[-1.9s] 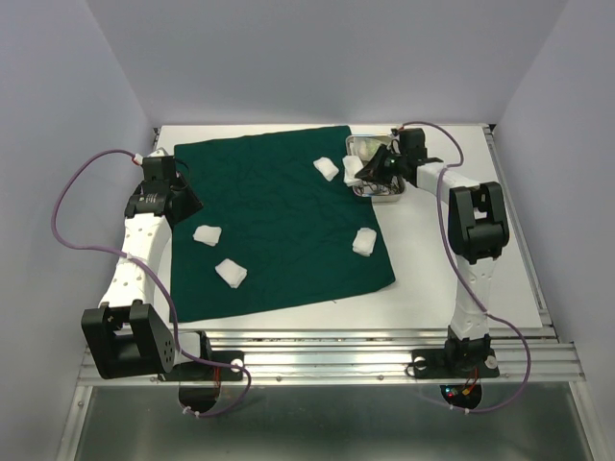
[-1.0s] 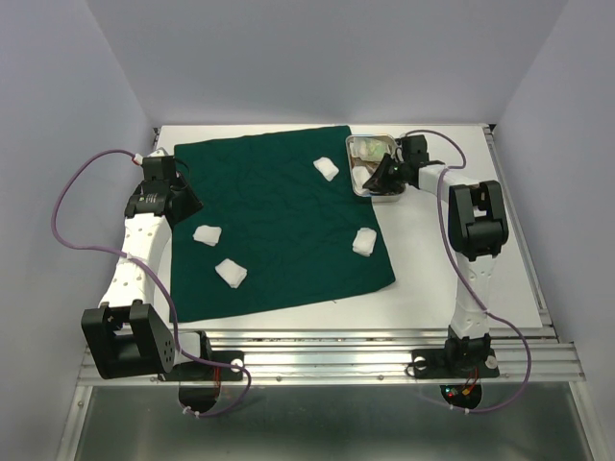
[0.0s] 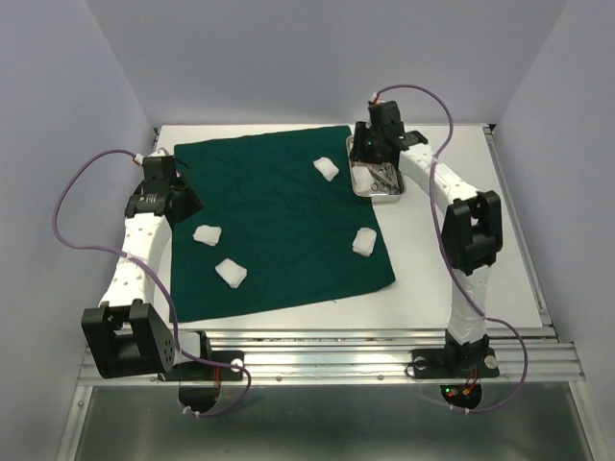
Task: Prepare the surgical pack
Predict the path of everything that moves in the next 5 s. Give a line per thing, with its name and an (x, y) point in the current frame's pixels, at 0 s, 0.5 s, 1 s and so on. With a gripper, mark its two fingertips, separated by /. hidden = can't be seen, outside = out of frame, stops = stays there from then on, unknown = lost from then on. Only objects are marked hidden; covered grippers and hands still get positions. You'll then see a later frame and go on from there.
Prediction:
white gauze pad: (326, 168) (326, 168) (326, 168) hidden hidden hidden hidden (292, 226) stops
right gripper: (352, 158)/(366, 163) (320, 171)/(334, 172) (317, 176)/(331, 176) (319, 179)/(329, 179) (319, 178)/(328, 179) (316, 183)/(323, 184) (300, 210)/(307, 210) (285, 231)/(296, 229) (312, 224)/(328, 225) (377, 223)/(388, 233) (364, 231)/(379, 244)

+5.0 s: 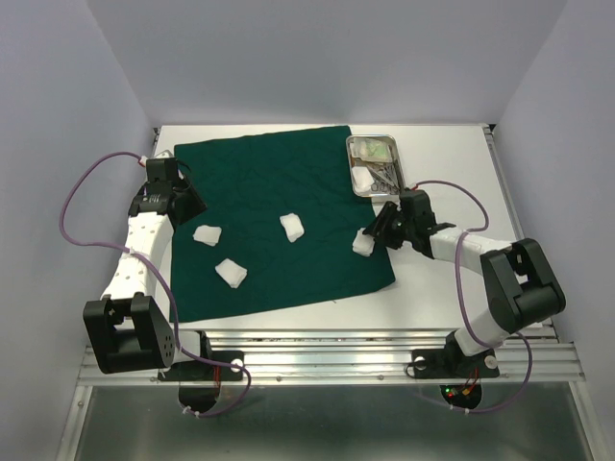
white gauze pad: (364, 241) (364, 242) (361, 240) (364, 243) (342, 214) (306, 222) (292, 225) stops
right gripper: (364, 231)/(379, 244) (365, 238)/(376, 251) (359, 236)/(371, 249) (364, 242)/(368, 246) (342, 212)/(345, 216) (305, 220)/(309, 223) (291, 224)/(295, 226) (289, 224)/(302, 226) (296, 216)/(312, 217) (289, 220)/(294, 221) (284, 221)/(289, 222)

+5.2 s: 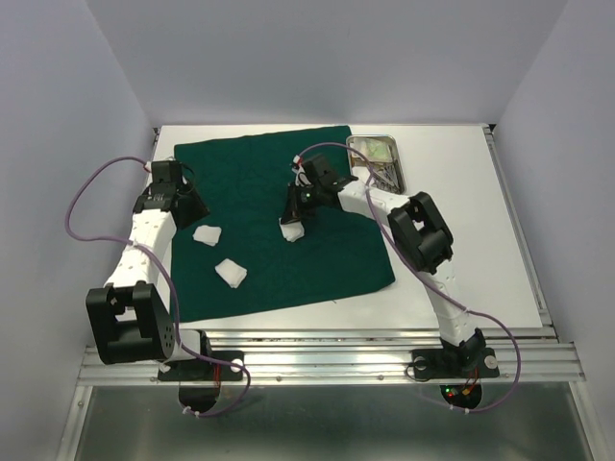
left gripper: (209, 213)/(197, 221) (215, 229)/(197, 240) (214, 230)/(196, 246) (215, 230)/(198, 246) (215, 230)/(201, 247) (214, 230)/(205, 244) (211, 229)/(208, 237) (212, 228)/(209, 235) (216, 230)/(212, 239) (216, 229)/(211, 239) (213, 224)/(209, 232)

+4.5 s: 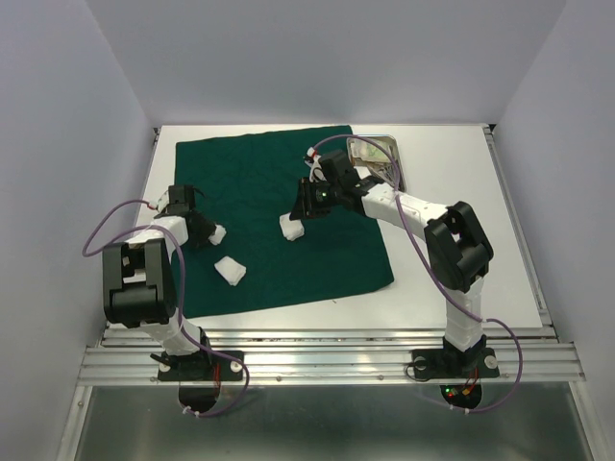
white gauze pad: (215, 233) (213, 228) (223, 225) (250, 226) (267, 239) (268, 242) (268, 242) (267, 242) (265, 243) (270, 227) (276, 221)
left gripper: (216, 229)/(211, 239) (213, 224)/(209, 232) (221, 222)/(218, 229) (246, 224)/(244, 231) (265, 237)/(262, 243) (268, 232)/(249, 245) (242, 215)/(221, 228) (233, 211)/(214, 223) stops
right gripper: (290, 219)/(296, 219) (290, 219)/(296, 219) (290, 219)/(296, 219) (290, 219)/(296, 219) (290, 219)/(296, 219) (281, 234)/(294, 235) (270, 240)/(287, 241) (266, 241)/(283, 243) (268, 243)/(274, 243) (273, 226)/(277, 226) (279, 220)/(284, 220)

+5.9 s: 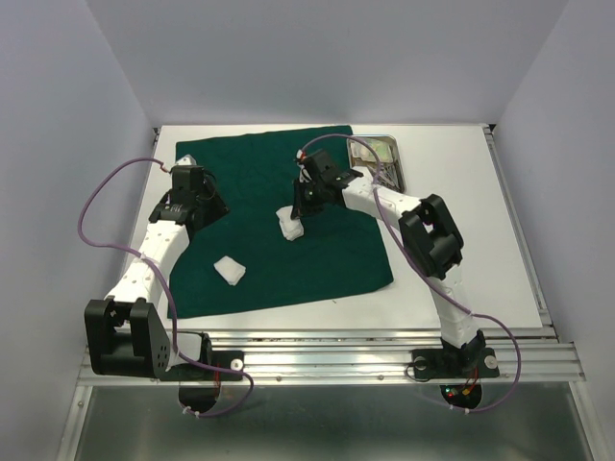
left gripper: (229, 210)/(212, 223) (229, 210)/(212, 223) (229, 210)/(212, 223) (229, 210)/(212, 223) (229, 210)/(212, 223) (229, 210)/(212, 223) (228, 210)/(212, 223) (222, 206)/(208, 219) (211, 196)/(198, 209) (207, 192)/(194, 205) (207, 192)/(194, 205)
right gripper: (292, 217)/(296, 218) (293, 219)/(297, 220) (293, 221)/(297, 222) (293, 221)/(297, 222) (294, 223)/(298, 224) (293, 224)/(300, 224) (281, 224)/(298, 222) (259, 235)/(277, 231) (239, 259)/(256, 254) (226, 269)/(245, 263) (223, 270)/(239, 266)

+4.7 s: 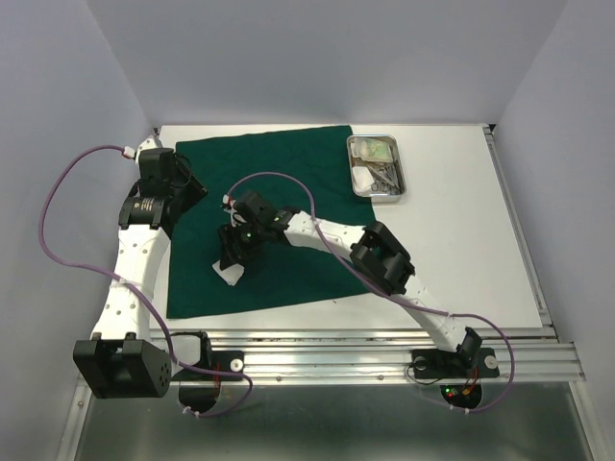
white gauze pad: (229, 271) (227, 272) (238, 255) (270, 225) (282, 217) (287, 215) (290, 215) (291, 216) (289, 219) stops
right gripper: (222, 269)/(243, 263) (227, 270)/(236, 269) (239, 252)/(244, 252) (271, 223)/(276, 223) (283, 215)/(287, 216) (288, 213)/(292, 214) (291, 213)/(295, 213) (292, 214)/(296, 215) (290, 217)/(295, 218) (290, 220)/(295, 221) (292, 222)/(297, 223)

